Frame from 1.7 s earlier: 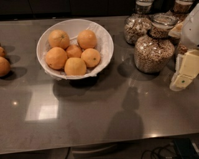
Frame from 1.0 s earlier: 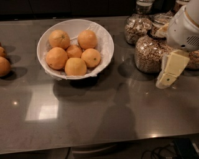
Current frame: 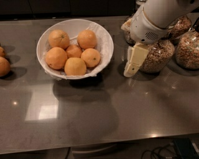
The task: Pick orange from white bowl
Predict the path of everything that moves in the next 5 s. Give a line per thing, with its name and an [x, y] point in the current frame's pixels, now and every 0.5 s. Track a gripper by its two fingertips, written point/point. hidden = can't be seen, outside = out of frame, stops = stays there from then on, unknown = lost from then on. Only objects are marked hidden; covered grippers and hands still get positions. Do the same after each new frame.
robot gripper: [127, 75]/[122, 28] [119, 70]/[115, 23] [111, 63]/[107, 16] [102, 55]/[101, 12] [95, 50]/[96, 13] [90, 41]/[92, 11] [89, 39]/[90, 10] [88, 38]/[89, 10] [86, 39]/[87, 10] [86, 42]/[87, 9] [86, 42]/[87, 15]

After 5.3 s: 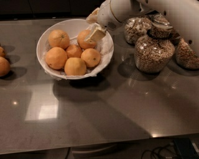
robot gripper: [85, 41]/[87, 20] [84, 43]/[86, 25] [82, 47]/[85, 25] [82, 47]/[85, 26] [81, 47]/[84, 28] [81, 47]/[84, 27] [81, 47]/[85, 25] [82, 48]/[85, 23] [81, 47]/[83, 29] stops

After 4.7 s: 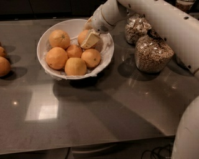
orange: [87, 39] [87, 39] [86, 39] [84, 39] [79, 39] [85, 39] [87, 39] stops
robot gripper: [81, 47]/[84, 29] [81, 47]/[83, 29] [80, 47]/[82, 28] [76, 42]/[77, 27] [63, 29]/[62, 25] [61, 26]/[60, 22] [60, 25]/[60, 21] [62, 28]/[60, 20] [64, 38]/[63, 15] [68, 47]/[64, 1] [70, 46]/[67, 0]

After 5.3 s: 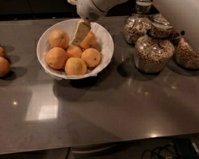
robot gripper: [72, 44]/[68, 1] [75, 42]/[74, 4] [77, 39]/[79, 10] [79, 38]/[82, 16] [79, 42]/[83, 21] [79, 46]/[85, 25] [77, 49]/[85, 28] [77, 49]/[85, 28] [78, 49]/[85, 28] [80, 48]/[88, 29] [80, 48]/[87, 29]

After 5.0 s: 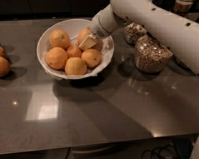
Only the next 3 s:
orange: [87, 39] [87, 39] [87, 39] [84, 37] [79, 35] [81, 35] [89, 38]
robot gripper: [80, 48]/[87, 29] [80, 48]/[87, 29] [80, 48]/[87, 29] [76, 46]/[83, 27] [71, 43]/[77, 24] [73, 44]/[80, 23] [81, 47]/[87, 25]

